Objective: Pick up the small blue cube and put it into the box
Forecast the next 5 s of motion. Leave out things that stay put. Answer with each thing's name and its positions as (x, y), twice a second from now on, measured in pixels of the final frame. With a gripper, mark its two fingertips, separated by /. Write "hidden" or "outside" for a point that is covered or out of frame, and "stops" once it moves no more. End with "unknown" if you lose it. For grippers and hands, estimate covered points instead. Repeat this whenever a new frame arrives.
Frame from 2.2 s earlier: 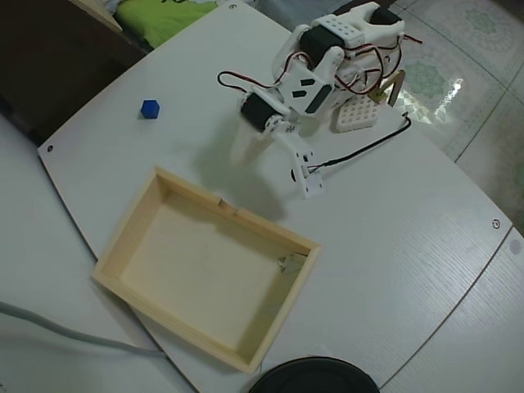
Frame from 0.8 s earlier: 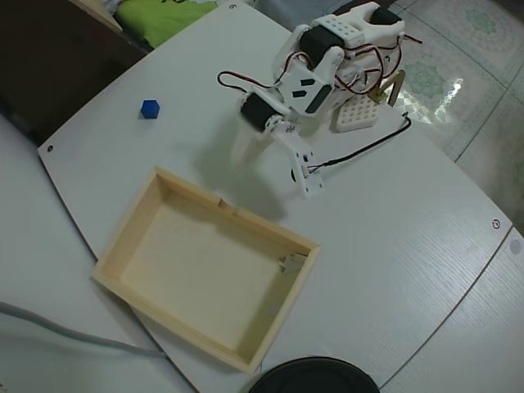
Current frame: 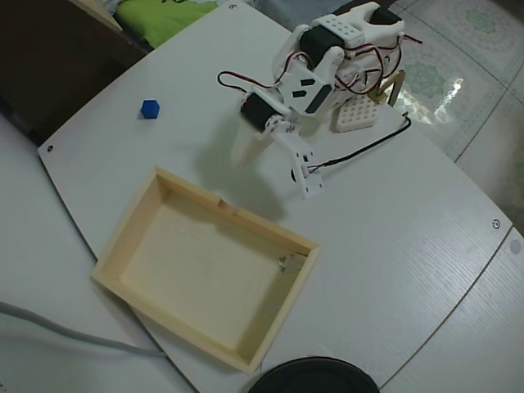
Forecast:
white robot gripper: (234, 164)/(239, 166) (234, 164)/(239, 166) (234, 164)/(239, 166) (226, 153)/(232, 156) (217, 140)/(222, 143) (199, 121)/(207, 124) (153, 76)/(170, 81) (106, 100)/(131, 102) (130, 88)/(135, 98) (154, 75)/(139, 95) (151, 86)/(137, 105)

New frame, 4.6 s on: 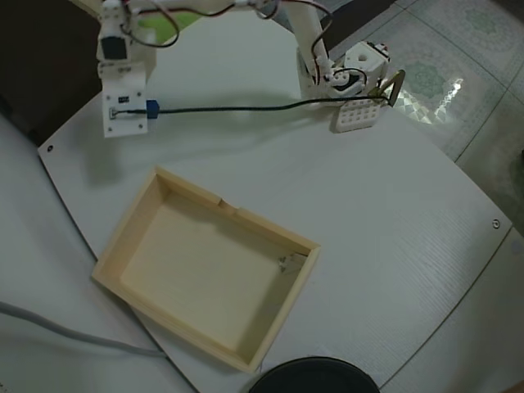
small blue cube: (150, 109) (150, 109) (150, 109) hidden (150, 109) (150, 109) (150, 109) (151, 108) hidden hidden (172, 43)
white robot gripper: (150, 80)/(134, 100) (152, 87)/(138, 106) (156, 93)/(143, 111) (164, 98)/(148, 115) (162, 102)/(147, 119) (159, 102)/(145, 118) (161, 103)/(148, 117) (160, 103)/(147, 115) (145, 94)/(134, 105) (147, 57)/(136, 68) (152, 49)/(171, 50)

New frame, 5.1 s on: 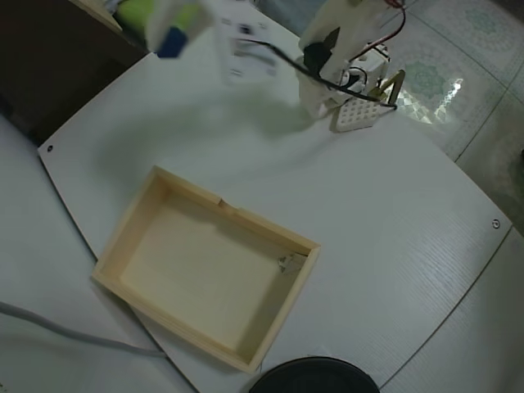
small blue cube: (172, 43) (201, 102) (231, 161) (260, 219) (253, 246) (238, 303) stops
white robot gripper: (153, 49)/(179, 47) (187, 111)/(207, 106) (221, 172)/(234, 164) (255, 234)/(261, 223) (247, 260)/(253, 248) (234, 281)/(246, 251) (246, 220)/(257, 200) (259, 159)/(267, 150) (271, 98)/(278, 100) (272, 139)/(279, 138) (273, 181)/(279, 176)

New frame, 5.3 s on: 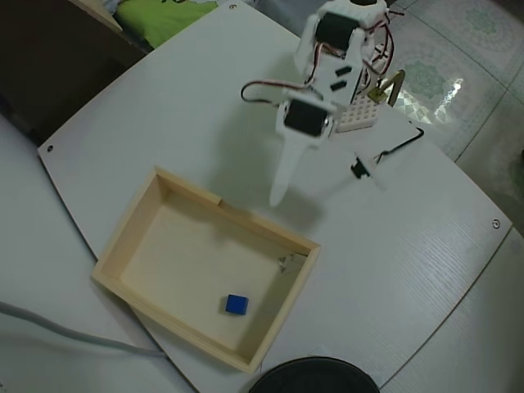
white robot gripper: (273, 205)/(279, 199) (247, 207)/(255, 201) (235, 203)/(247, 199) (247, 197)/(255, 196) (255, 194)/(260, 195) stops

